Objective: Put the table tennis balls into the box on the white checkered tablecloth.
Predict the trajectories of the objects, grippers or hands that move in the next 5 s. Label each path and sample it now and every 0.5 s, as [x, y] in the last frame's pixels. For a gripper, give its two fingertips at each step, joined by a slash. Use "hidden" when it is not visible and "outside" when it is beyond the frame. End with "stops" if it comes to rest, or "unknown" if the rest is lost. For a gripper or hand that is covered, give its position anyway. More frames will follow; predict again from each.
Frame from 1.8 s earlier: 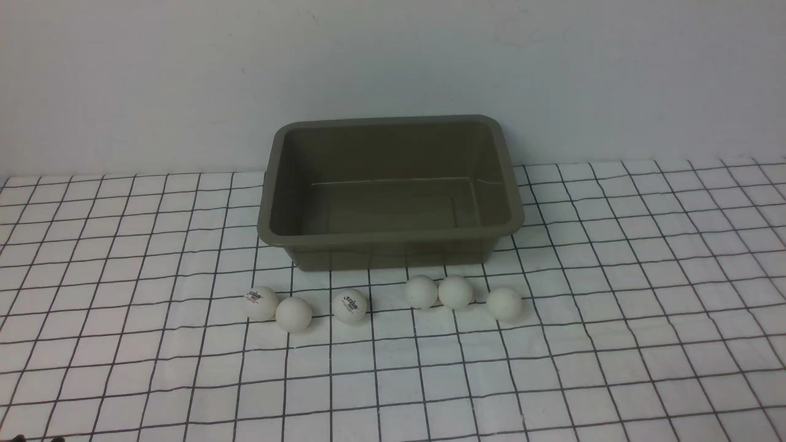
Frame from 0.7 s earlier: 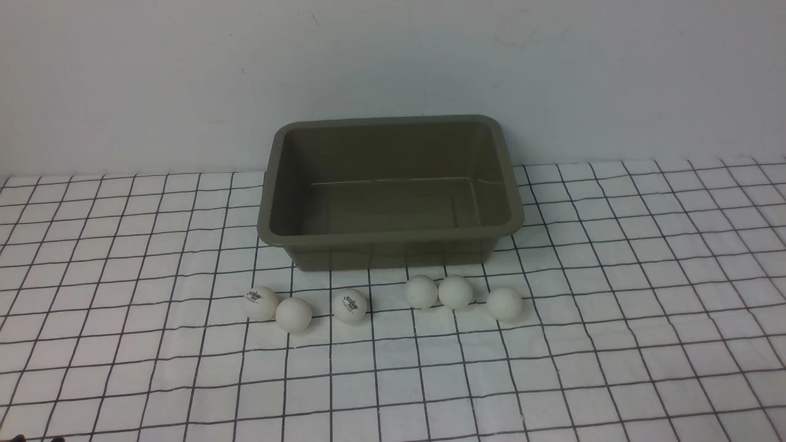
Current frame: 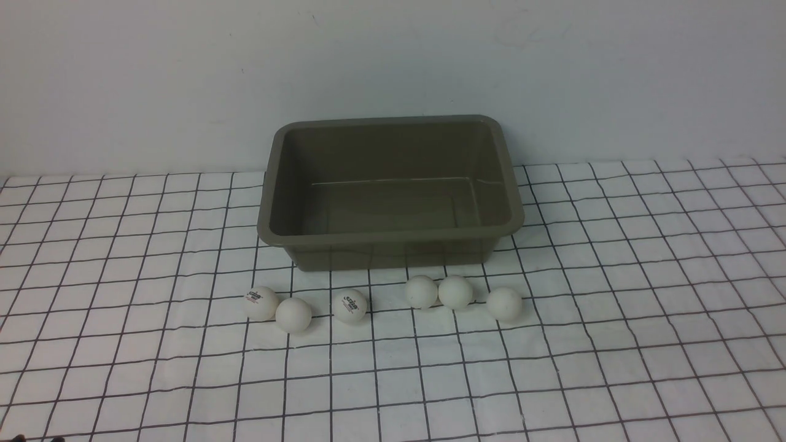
robot's left gripper: outside outside outside [50, 408]/[69, 402] [40, 395]/[52, 385] [66, 400]/[91, 397] [46, 343]/[95, 361] [79, 314]/[124, 331] stops
robot's right gripper: outside outside outside outside outside outside outside [715, 364]/[767, 331] [635, 297]/[669, 272] [528, 273]/[555, 257] [505, 292]/[532, 277]

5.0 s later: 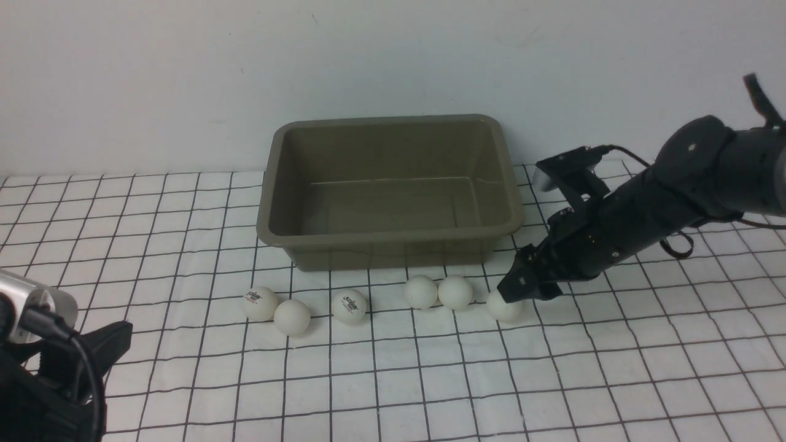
white table tennis ball: [505, 304] hidden [511, 303] hidden [489, 160] [469, 178] hidden hidden [345, 243] [343, 243] [354, 242]
robot's right gripper: [505, 292]/[532, 277] [484, 321]/[509, 302] [488, 311]/[512, 295] [510, 296]/[531, 281] [493, 182]/[516, 165] [455, 191]/[476, 177] [457, 127]/[485, 101] outside [598, 24]/outside [538, 218]/[572, 195] [523, 252]/[560, 238]

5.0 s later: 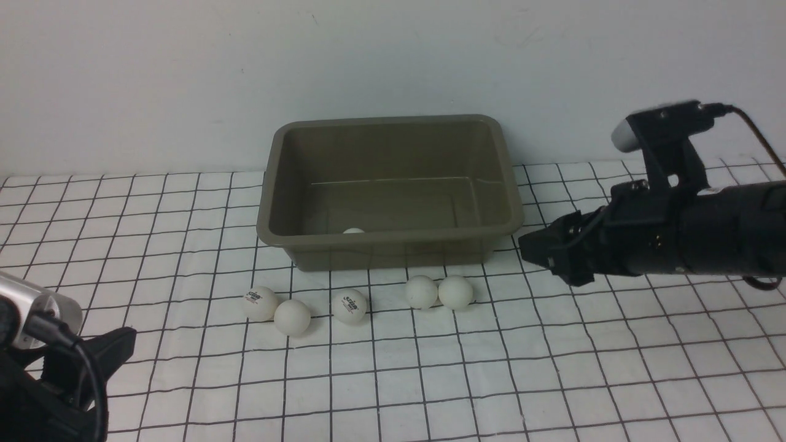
white table tennis ball: [354, 242] [359, 242] [357, 242] [355, 242] [352, 242] [351, 242] [351, 242] [327, 231] [321, 215] [353, 198] [386, 184]
white table tennis ball: [456, 292] [456, 292] [456, 292] [456, 292] [456, 292] [456, 292] [461, 279] [458, 257] [457, 251] [464, 270] [467, 269]
robot's right gripper: [523, 252]/[560, 238] [492, 286]/[525, 277] [463, 323]/[495, 302] [454, 320]/[486, 297] [442, 310]/[473, 289] [454, 306]/[475, 293] [460, 262]/[483, 249] [451, 261]/[473, 249] [463, 280]/[485, 267] [478, 341]/[499, 327] [468, 301]/[490, 284]

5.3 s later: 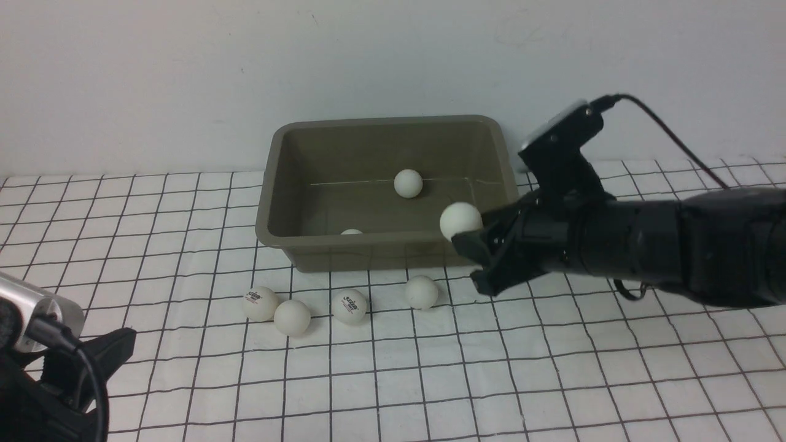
white table tennis ball: [408, 183] [443, 180] [450, 177] [443, 177] [426, 178] [410, 182] [411, 183] [420, 183] [421, 183] [416, 183] [414, 183]
white table tennis ball: [461, 222] [457, 188] [444, 224] [406, 180] [382, 185] [365, 184] [352, 183] [357, 185] [370, 185] stops
white table tennis ball: [421, 292] [421, 292] [421, 292] [421, 292] [421, 292] [421, 292] [421, 292] [421, 292] [421, 292] [414, 290] [394, 284]
robot's left gripper: [85, 320]/[129, 340] [85, 320]/[129, 340] [85, 321]/[129, 341] [86, 321]/[129, 340] [89, 321]/[132, 340] [96, 334]/[139, 354] stops
robot's right gripper: [460, 255]/[482, 237] [453, 208]/[475, 192] [470, 189]/[511, 162] [537, 98]/[585, 74] [473, 148]/[512, 129] [484, 310]/[515, 286] [441, 325]/[469, 304] [419, 320]/[447, 300] [414, 299]/[443, 280] [407, 312]/[434, 293] [412, 304]/[419, 299]

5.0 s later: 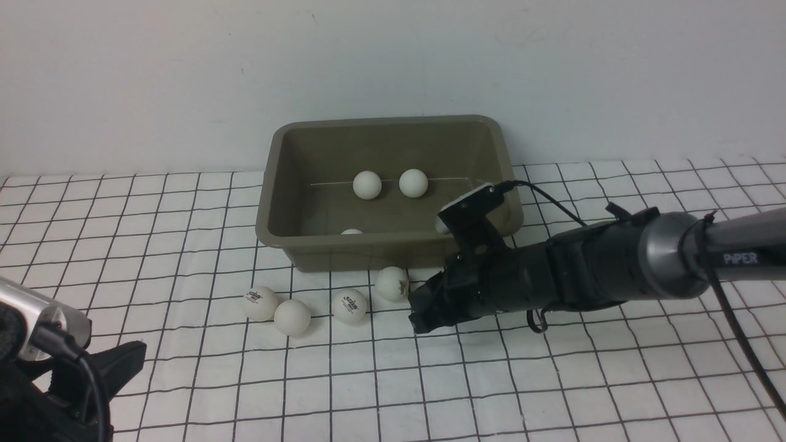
white table tennis ball: [393, 284] [366, 279] stops
robot's left gripper: [96, 333]/[139, 353] [96, 333]/[139, 353] [96, 333]/[139, 353] [114, 347]/[154, 360] [134, 308]/[173, 319] [170, 248]/[203, 257] [186, 269]/[214, 280] [210, 272]/[238, 289] [251, 278]/[279, 294] [251, 290]/[276, 305] [221, 266]/[244, 280]
robot's right gripper: [413, 303]/[418, 300] [404, 288]/[404, 288] [411, 292]/[411, 292] [535, 173]/[535, 173] [709, 56]/[709, 56] [693, 80]/[693, 80] [642, 103]/[642, 103] [650, 104]/[650, 104] [651, 107]/[651, 107] stops

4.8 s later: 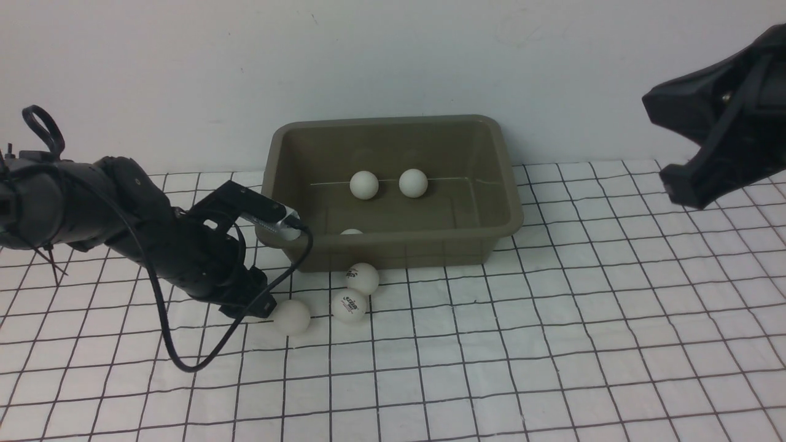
white table tennis ball: hidden hidden [313, 210] [314, 195] [315, 180] stops
white table tennis ball: [292, 316] [292, 316] [292, 316] [292, 316] [292, 316] [292, 316] hidden hidden hidden hidden [312, 216]
robot's left gripper: [247, 298]/[267, 312] [260, 198]/[283, 211] [288, 188]/[314, 204] [193, 205]/[231, 215] [238, 302]/[273, 313] [281, 292]/[315, 305] [286, 308]/[318, 321] [281, 322]/[306, 335] [251, 206]/[281, 221] [306, 180]/[332, 197] [275, 148]/[308, 168]
robot's right gripper: [655, 107]/[655, 107] [656, 107]/[656, 107] [657, 109]/[657, 109] [659, 117]/[659, 117] stops

